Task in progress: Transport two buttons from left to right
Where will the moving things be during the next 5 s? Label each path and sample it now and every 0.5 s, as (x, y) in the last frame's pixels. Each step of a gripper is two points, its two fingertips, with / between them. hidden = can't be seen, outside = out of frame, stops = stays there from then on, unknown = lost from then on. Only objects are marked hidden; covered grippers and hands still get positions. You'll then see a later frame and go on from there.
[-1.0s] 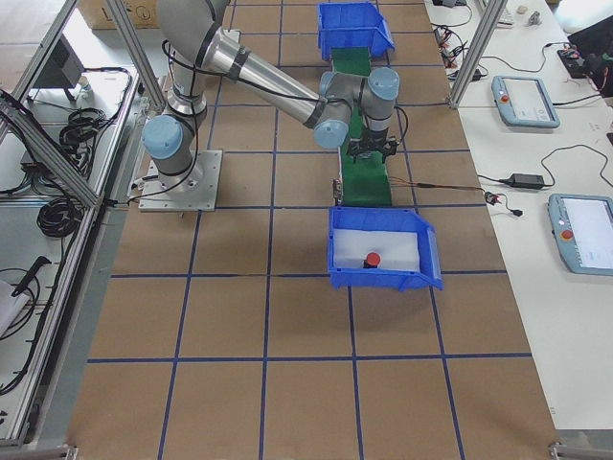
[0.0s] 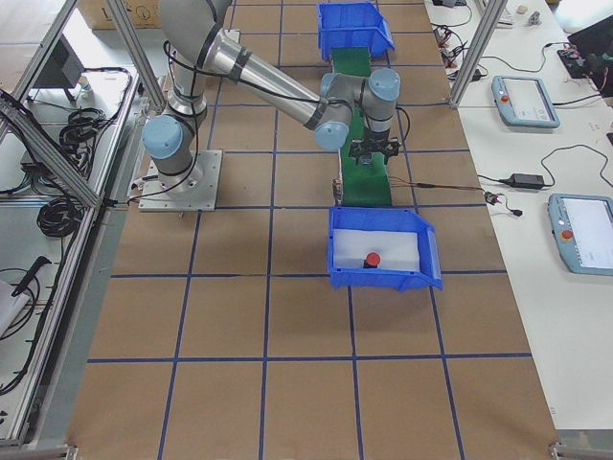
yellow push button: (367, 155) (367, 159) (368, 163) (368, 165) (368, 167) (369, 169) (379, 169) (387, 175) (378, 211) (372, 239) (372, 239)
robot gripper: (355, 163)/(386, 163) (355, 167)/(386, 167) (354, 171)/(385, 171) (356, 172)/(384, 172) (357, 173)/(383, 173) (359, 174)/(382, 174) (371, 175)/(389, 175) (380, 181)/(394, 181) (371, 215)/(385, 215) (364, 237)/(380, 237) (359, 220)/(386, 220)

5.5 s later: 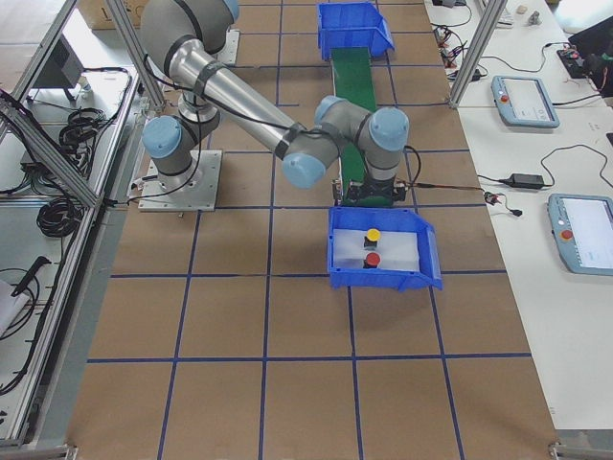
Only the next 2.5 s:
robot gripper: (354, 203)/(392, 203) (347, 153)/(378, 159) (340, 103)/(364, 116) (335, 66)/(352, 83) (338, 64)/(346, 81) (340, 63)/(342, 80)

